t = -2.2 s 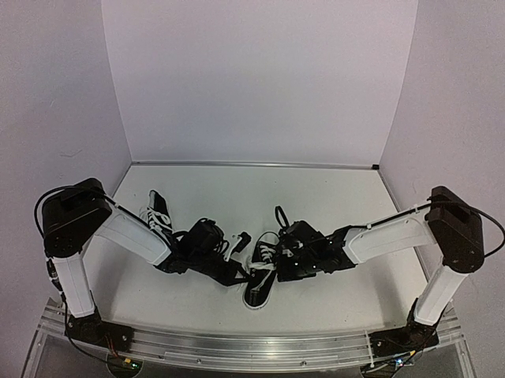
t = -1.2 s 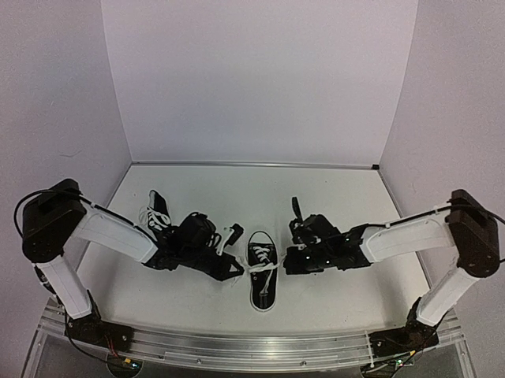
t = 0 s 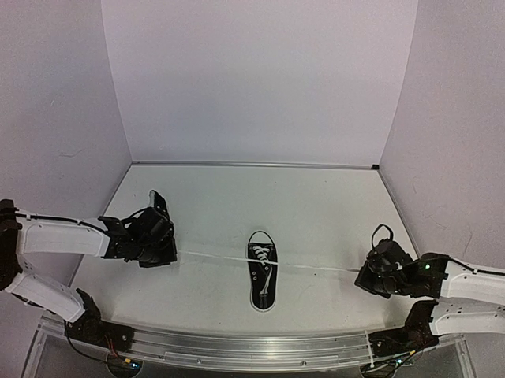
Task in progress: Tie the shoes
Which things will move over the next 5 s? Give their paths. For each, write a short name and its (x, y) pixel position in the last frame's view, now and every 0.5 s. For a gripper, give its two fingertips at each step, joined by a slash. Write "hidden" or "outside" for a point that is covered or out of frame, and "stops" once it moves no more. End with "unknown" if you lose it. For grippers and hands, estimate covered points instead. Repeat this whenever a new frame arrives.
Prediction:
left gripper: (176, 256)/(176, 252) (174, 257)/(174, 254) (174, 259)/(174, 255) (177, 260)/(177, 256) (179, 261)/(179, 257) (181, 265)/(181, 253) (194, 264)/(194, 254) (206, 262)/(208, 256) (217, 263)/(219, 258) (224, 268)/(225, 260) (232, 272)/(232, 262)
right gripper: (357, 273)/(358, 269) (364, 264)/(365, 261) (364, 258)/(365, 255) (355, 257)/(356, 254) (346, 255)/(347, 253) (342, 260)/(337, 252) (335, 249)/(330, 243) (328, 239)/(324, 234) (323, 234)/(319, 230) (321, 238)/(319, 235) (320, 243)/(318, 239)

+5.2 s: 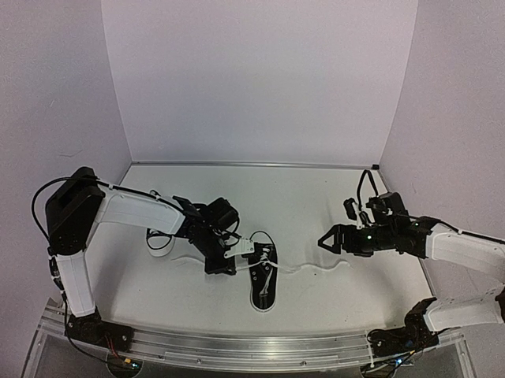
left gripper: (235, 274)/(235, 263) (235, 271)/(235, 264) (234, 268)/(234, 265) (238, 265)/(238, 261) (247, 252)/(247, 250) (257, 245)/(257, 243) (260, 245)/(260, 243) (260, 246)/(260, 243) (259, 249)/(258, 243) (258, 253)/(257, 244) (260, 256)/(260, 245)
right gripper: (319, 245)/(318, 241) (318, 245)/(317, 241) (316, 245)/(316, 241) (314, 240)/(314, 236) (297, 241)/(297, 237) (269, 248)/(267, 244) (263, 246)/(260, 239) (260, 246)/(259, 242) (262, 246)/(262, 243) (266, 246)/(266, 243) (269, 246)/(269, 243)

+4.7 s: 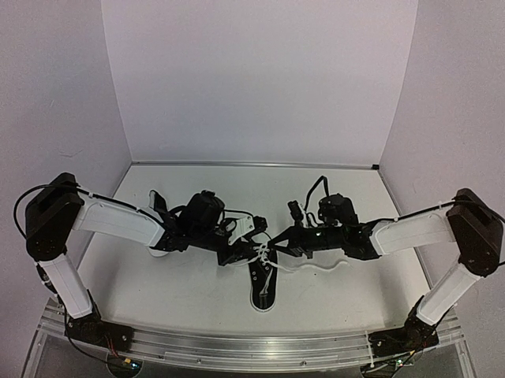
white shoelace: (272, 263) (274, 263) (275, 263) (276, 263) (277, 263) (277, 263) (277, 263) (275, 261) (269, 257) (264, 253) (260, 251)
left gripper: (258, 255)/(256, 244) (263, 257)/(262, 246) (266, 257)/(266, 247) (269, 255)/(268, 249) (271, 253)/(270, 250) (272, 253)/(271, 251) (273, 254)/(272, 252) (272, 256)/(271, 253) (270, 258)/(269, 255) (268, 259)/(267, 257) (267, 261)/(266, 258)
right gripper: (267, 246)/(267, 243) (270, 246)/(270, 243) (272, 246)/(272, 242) (274, 246)/(273, 242) (291, 249)/(289, 244) (324, 259)/(319, 254) (334, 268)/(330, 263) (319, 259)/(316, 255) (284, 241)/(282, 238) (248, 224)/(248, 221) (230, 217)/(229, 214)

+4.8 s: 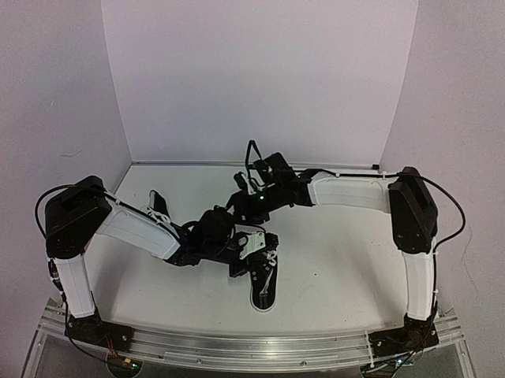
white shoelace: (260, 250) (260, 252) (260, 254) (260, 255) (256, 255) (256, 255) (255, 254) (255, 253) (255, 266) (265, 269) (267, 270)
left gripper: (267, 261)/(266, 258) (267, 261)/(266, 258) (267, 261)/(266, 258) (265, 260)/(264, 254) (243, 244)/(238, 233) (222, 250)/(221, 243) (226, 242)/(225, 237) (230, 234)/(229, 231) (255, 287)/(254, 284) (288, 295)/(288, 292) (295, 297)/(299, 290)
right gripper: (225, 213)/(225, 209) (241, 229)/(241, 225) (259, 248)/(257, 242) (268, 256)/(267, 253) (268, 256)/(267, 253) (268, 256)/(267, 253) (267, 254)/(266, 251) (265, 252)/(265, 249) (265, 252)/(265, 249) (264, 251)/(264, 248) (261, 249)/(261, 246)

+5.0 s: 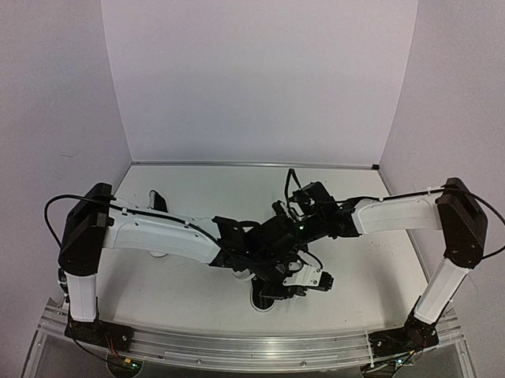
left gripper: (294, 298)/(300, 289) (274, 275)/(278, 268) (255, 253)/(256, 247) (238, 232)/(236, 228) (240, 245)/(237, 235) (242, 258)/(239, 242) (244, 264)/(241, 247) (244, 263)/(242, 247) (245, 263)/(243, 248) (247, 264)/(245, 251) (253, 265)/(252, 254)
right gripper: (260, 250)/(260, 246) (255, 252)/(255, 248) (249, 253)/(249, 250) (243, 255)/(242, 252) (256, 253)/(254, 250) (269, 252)/(266, 247) (269, 251)/(266, 246) (268, 255)/(264, 250) (268, 257)/(265, 253) (270, 259)/(267, 254) (272, 258)/(269, 255)

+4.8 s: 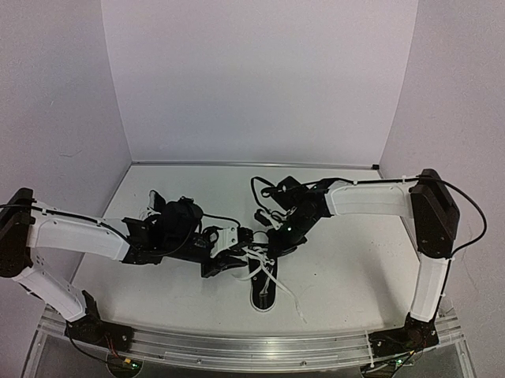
left gripper: (248, 264)/(246, 252) (260, 267)/(259, 258) (266, 272)/(266, 263) (268, 273)/(269, 267) (268, 274)/(269, 269) (271, 273)/(272, 270) (273, 269)/(274, 266) (271, 265)/(272, 262) (266, 260)/(266, 257) stops

